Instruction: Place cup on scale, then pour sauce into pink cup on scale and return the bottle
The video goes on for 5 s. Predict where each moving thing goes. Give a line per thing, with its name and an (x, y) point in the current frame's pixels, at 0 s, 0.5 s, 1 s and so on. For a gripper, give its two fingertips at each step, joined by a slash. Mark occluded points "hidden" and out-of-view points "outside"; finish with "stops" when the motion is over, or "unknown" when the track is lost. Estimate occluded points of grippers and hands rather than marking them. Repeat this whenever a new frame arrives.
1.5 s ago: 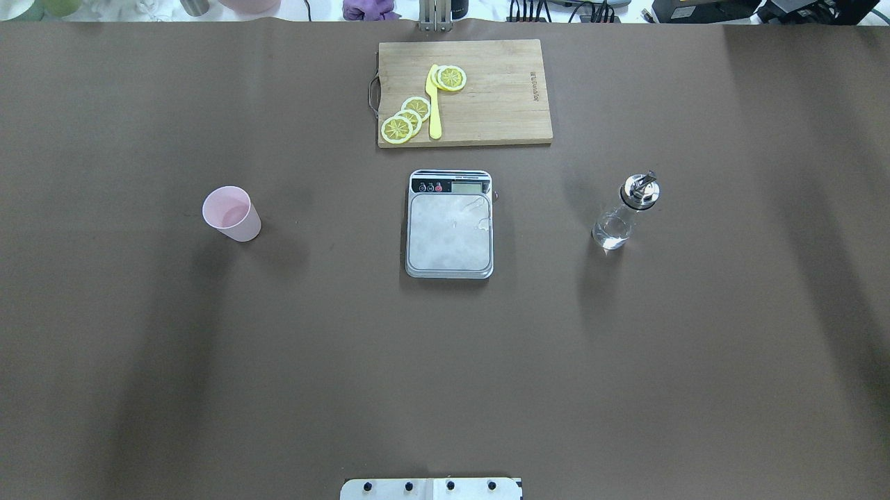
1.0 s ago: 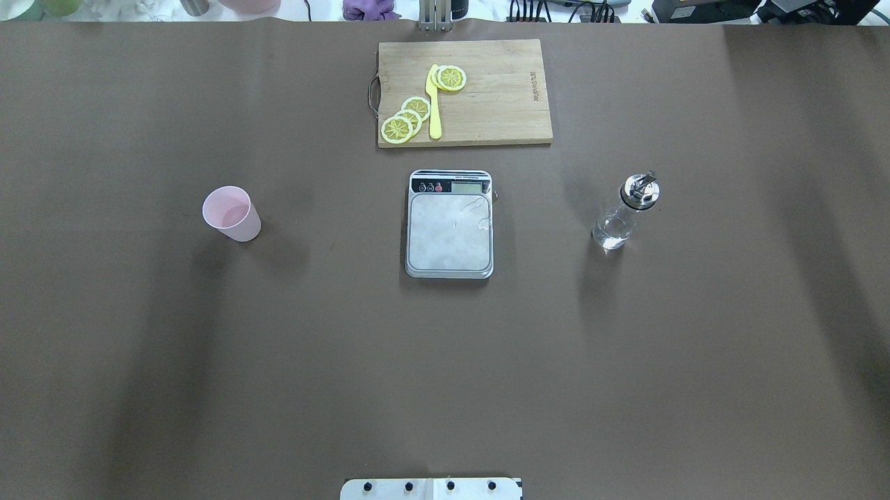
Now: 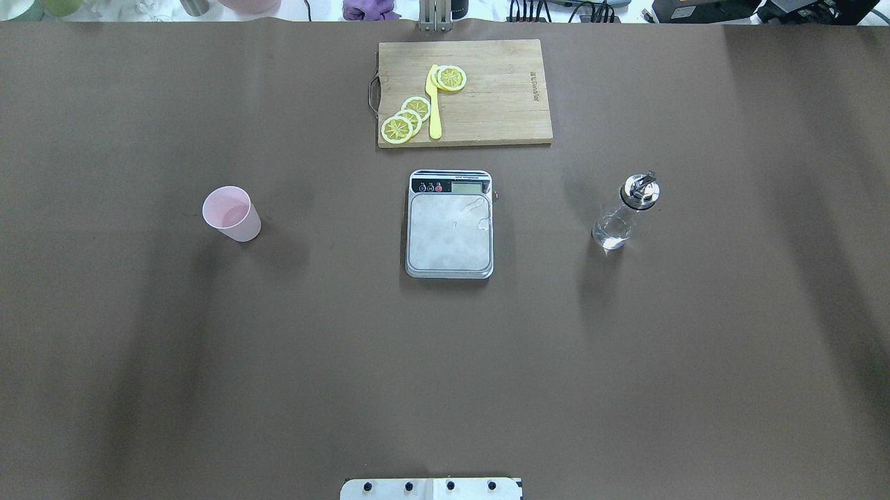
robot's left gripper: outside outside outside outside outside outside (20, 160)/(86, 147) (126, 191)/(183, 178) (166, 209)/(220, 198) (178, 210)/(230, 202) (192, 211)/(228, 205)

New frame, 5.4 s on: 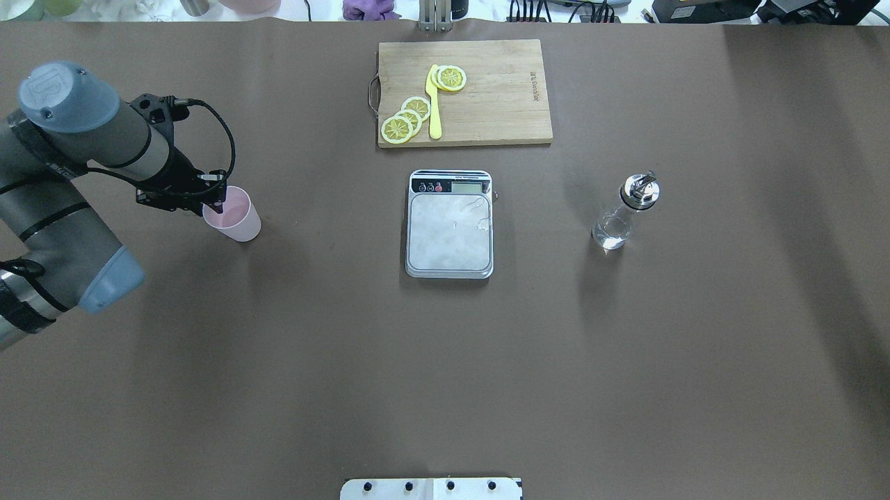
pink plastic cup: (232, 214) (240, 209) (288, 176) (377, 171) (436, 189) (453, 209) (458, 219) stops
robot's left gripper: (207, 210)/(219, 209) (215, 211)/(217, 211) (259, 176)/(260, 176) (349, 173)/(350, 172) (419, 192)/(420, 191) (433, 220)/(434, 219) (436, 222)/(437, 221) (422, 225)/(449, 214) (393, 226)/(445, 206) (335, 207)/(388, 189) (271, 176)/(327, 163)
robot's right gripper: outside outside outside outside outside outside outside (886, 177)/outside (772, 193)/(823, 190) (695, 214)/(750, 206) (671, 226)/(728, 215)

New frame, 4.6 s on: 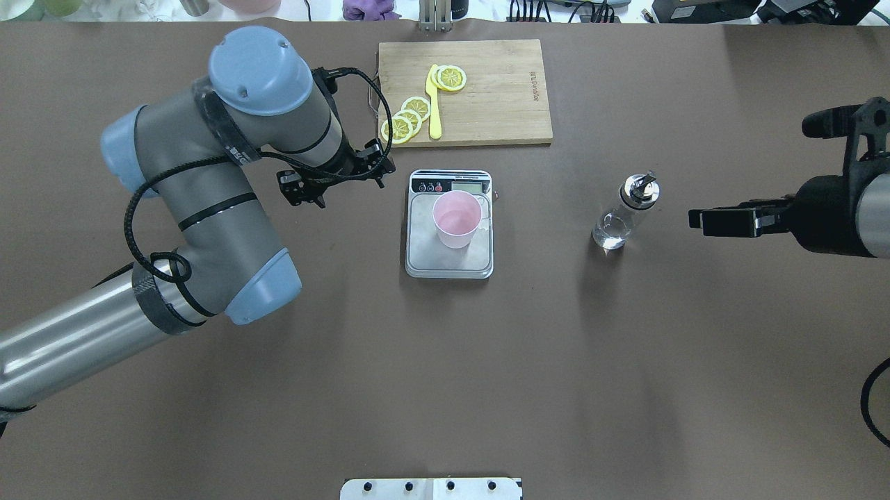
clear glass bottle with metal spout: (624, 212) (624, 212) (624, 212) (624, 212) (624, 212) (624, 212) (624, 212) (624, 212) (626, 211) (628, 209) (628, 176)
robot's left gripper: (329, 203)/(382, 186) (258, 173)/(315, 162) (134, 121)/(196, 123) (31, 106)/(99, 116) (11, 107)/(80, 116) stops
robot's right gripper: (692, 217)/(746, 208) (669, 226)/(727, 215) (654, 230)/(706, 219) (635, 235)/(683, 221) (617, 234)/(662, 219) (605, 226)/(649, 209) (603, 220)/(642, 205) (599, 217)/(638, 201) (600, 216)/(636, 201) (604, 210)/(637, 196) (614, 180)/(648, 163)

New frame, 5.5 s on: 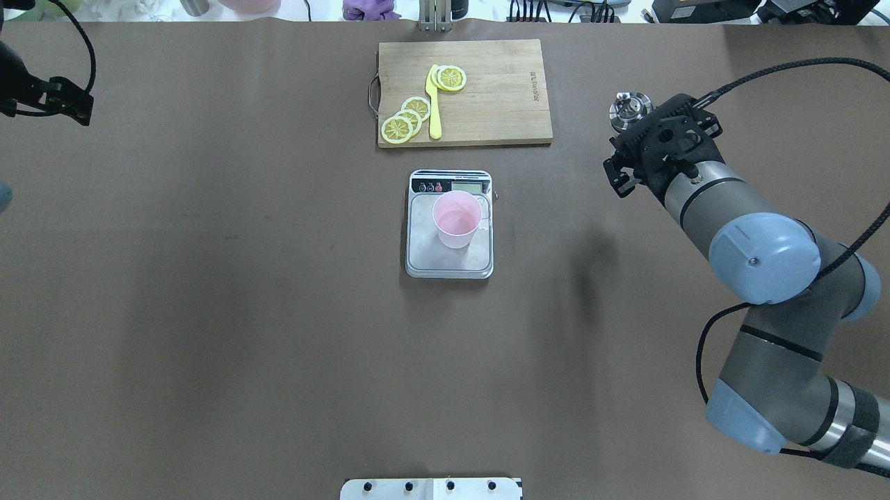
clear glass bottle with metal spout: (627, 138) (595, 144) (585, 154) (581, 157) (562, 161) (562, 155) (560, 151) (552, 151) (537, 168) (554, 163) (595, 157)
robot's left gripper: (15, 109)/(84, 119) (11, 112)/(80, 121) (4, 117)/(72, 126) outside/(53, 133) outside/(0, 134) outside outside outside outside outside outside
robot's right gripper: (611, 142)/(649, 117) (574, 153)/(606, 120) (570, 167)/(589, 131) (569, 173)/(574, 137) (551, 177)/(551, 142) (553, 173)/(548, 140) (555, 169)/(546, 136) (540, 169)/(538, 135) (521, 179)/(538, 146) (539, 169)/(569, 139) (576, 161)/(613, 140)

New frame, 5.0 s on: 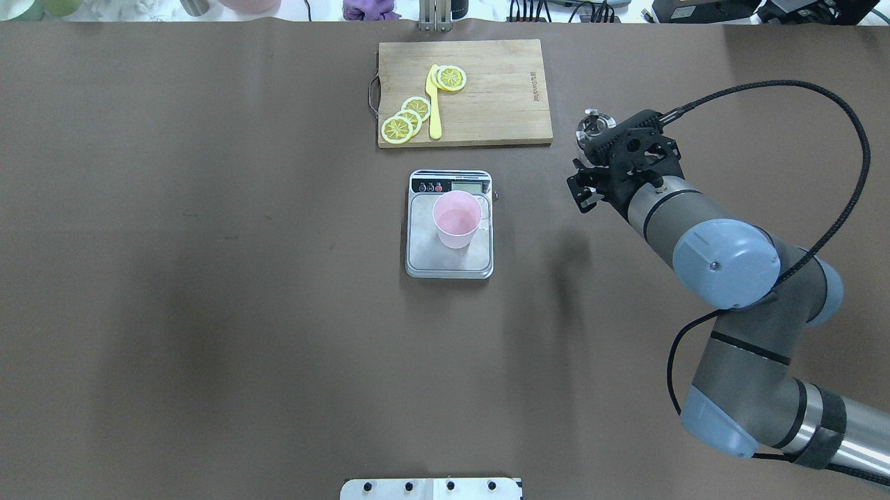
clear glass bottle with metal spout: (594, 157) (613, 153) (616, 158) (616, 165) (614, 171) stops
robot's right gripper: (574, 162)/(611, 140) (590, 153)/(627, 142) (594, 157)/(629, 149) (595, 163)/(628, 156) (594, 167)/(627, 158) (590, 171)/(627, 161) (592, 172)/(640, 159) (614, 189)/(666, 175) (655, 148)/(716, 130) (786, 123)/(845, 100) (877, 149)/outside

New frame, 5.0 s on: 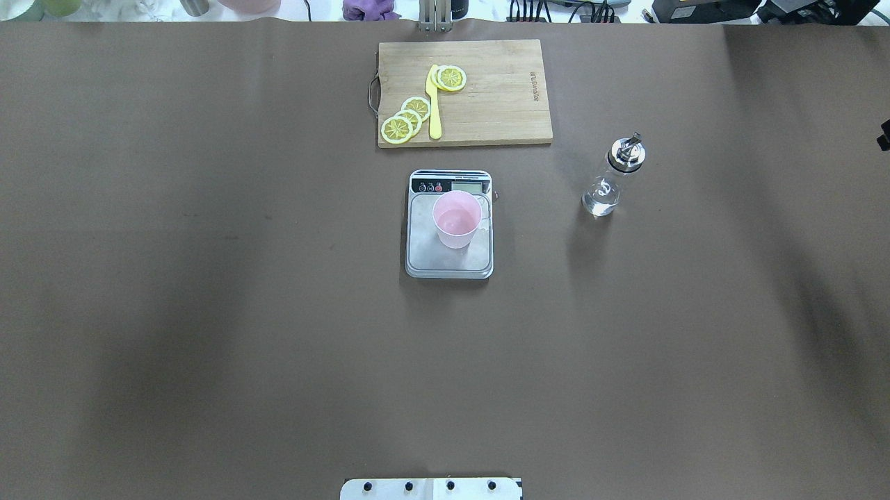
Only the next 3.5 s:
robot's right gripper: (874, 148)/outside outside outside outside outside stops

